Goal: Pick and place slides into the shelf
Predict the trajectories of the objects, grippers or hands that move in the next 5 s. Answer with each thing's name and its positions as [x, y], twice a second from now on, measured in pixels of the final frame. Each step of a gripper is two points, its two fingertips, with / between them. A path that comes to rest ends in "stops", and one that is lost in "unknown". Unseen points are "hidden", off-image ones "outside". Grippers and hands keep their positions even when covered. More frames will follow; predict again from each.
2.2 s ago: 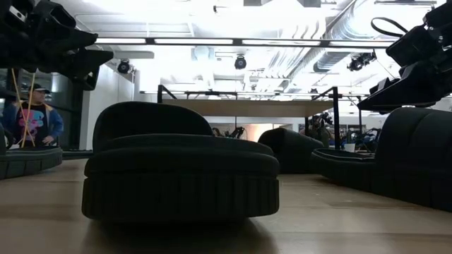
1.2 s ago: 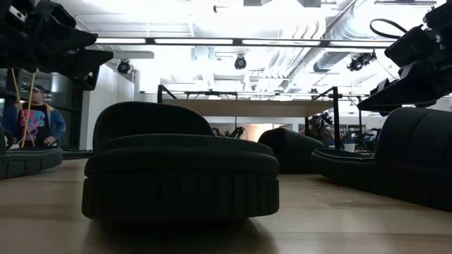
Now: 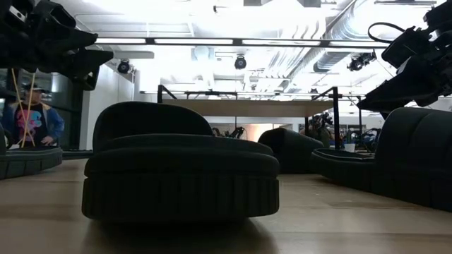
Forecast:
robot's left gripper: [114, 54]/[102, 41] [114, 54]/[102, 41] [114, 54]/[102, 41] [114, 54]/[103, 39] [116, 58]/[111, 37] [118, 37]/[112, 16] outside outside outside outside outside
robot's right gripper: [366, 101]/[358, 108] [364, 97]/[357, 105] [358, 70]/[350, 80] [352, 22]/[345, 36] [344, 25]/[340, 39] [344, 14]/[340, 29] outside outside outside outside outside

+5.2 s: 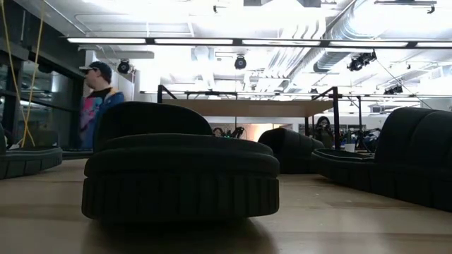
black slide sandal: [181, 162] [181, 162] [181, 162] [181, 162] [181, 162] [181, 162] [181, 162] [180, 162] [179, 161] [180, 152] [187, 133]
robot's right gripper: outside outside/[364, 4] outside/[336, 6] [325, 19]/[302, 46] [293, 50]/[273, 64] [248, 69]/[236, 76] [173, 82]/[173, 84] [162, 103]/[167, 100] [158, 135]/[166, 127] [156, 136]/[166, 130] [160, 133]/[163, 132]

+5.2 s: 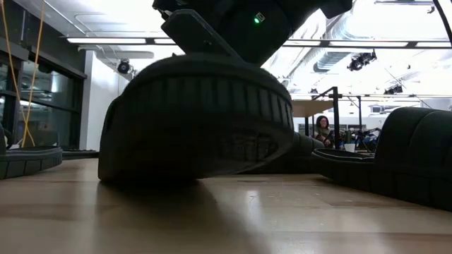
black slide sandal: [193, 120] [175, 72] [160, 52] [179, 30] [215, 17] [235, 13] [252, 8] [266, 6] [280, 4] [295, 13] [310, 26]
robot's right gripper: [161, 131]/[162, 131] [160, 101]/[160, 101] [155, 74]/[155, 74] [172, 16]/[172, 16] [221, 20]/[221, 20] [237, 22]/[237, 22] [254, 9]/[254, 9] [269, 17]/[269, 17] outside outside [305, 30]/[305, 30]

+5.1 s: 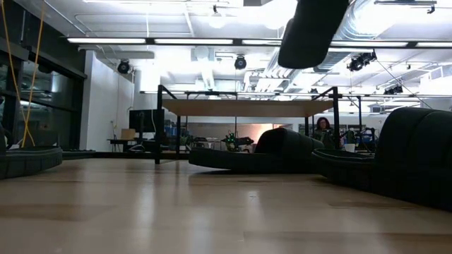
black slide sandal: [313, 28] [312, 34] [306, 42] [302, 58] [301, 74] [303, 79] [304, 84] [306, 87] [309, 90] stops
robot's right gripper: [305, 35]/[305, 35] [300, 39]/[300, 39] [293, 47]/[293, 47] [292, 58]/[292, 58] [294, 77]/[294, 77] [296, 79]/[296, 79] [293, 89]/[293, 89] [296, 91]/[296, 91] [299, 94]/[299, 92] [299, 96]/[301, 93] [301, 89]/[303, 87]

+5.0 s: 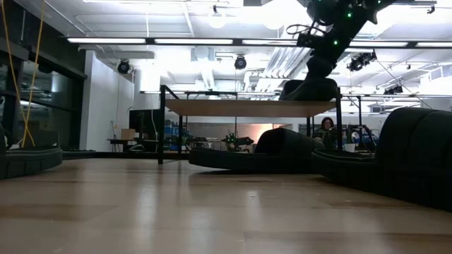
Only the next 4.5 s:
robot's left gripper: outside outside outside outside outside outside outside outside [189, 15]/outside [188, 22]/outside
robot's right gripper: [301, 89]/[303, 87] [306, 80]/[308, 79] [301, 49]/[304, 54] [294, 19]/[298, 31] [310, 34]/[316, 47] [304, 59]/[310, 76] [324, 103]/[333, 116] [328, 114]/[338, 126] [326, 117]/[334, 132] [326, 122]/[335, 136]

